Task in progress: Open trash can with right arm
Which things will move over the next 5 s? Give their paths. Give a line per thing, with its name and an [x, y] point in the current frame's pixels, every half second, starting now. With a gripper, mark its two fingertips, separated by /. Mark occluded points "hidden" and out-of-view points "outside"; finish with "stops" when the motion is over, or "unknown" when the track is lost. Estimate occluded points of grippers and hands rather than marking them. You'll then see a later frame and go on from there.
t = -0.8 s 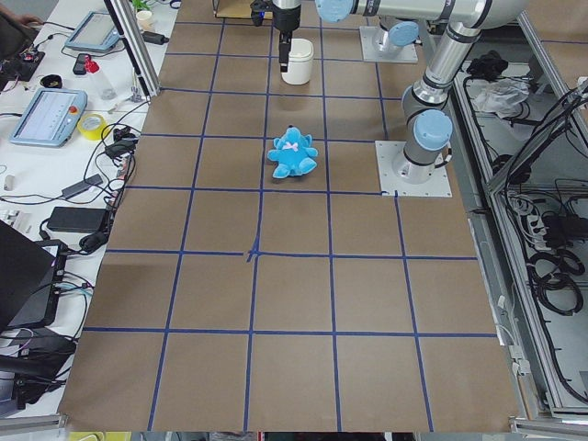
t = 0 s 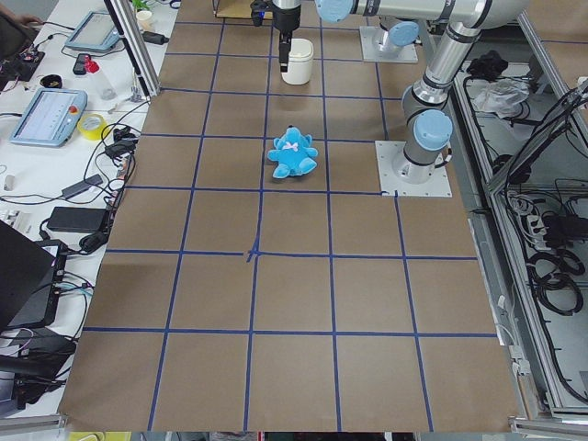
right gripper: outside outside outside outside outside outside outside [292, 20]/[292, 18] [293, 28]/[293, 26] [294, 37]/[294, 35] [296, 44]/[296, 42]

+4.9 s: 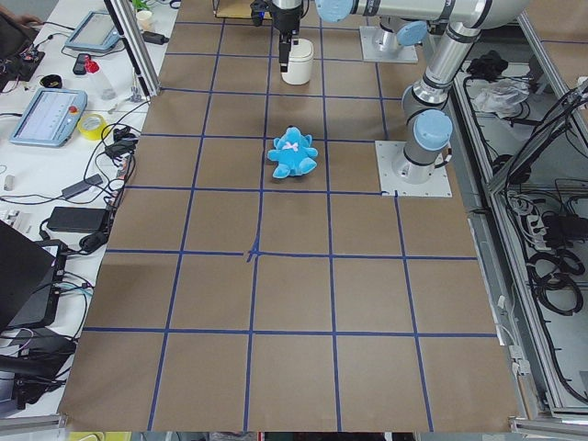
right gripper: [296, 44]/[296, 42] [295, 42]/[295, 40] [294, 39]/[294, 37] [293, 34]/[293, 32] [292, 28]/[292, 26] [292, 23]/[292, 21] outside outside outside outside outside

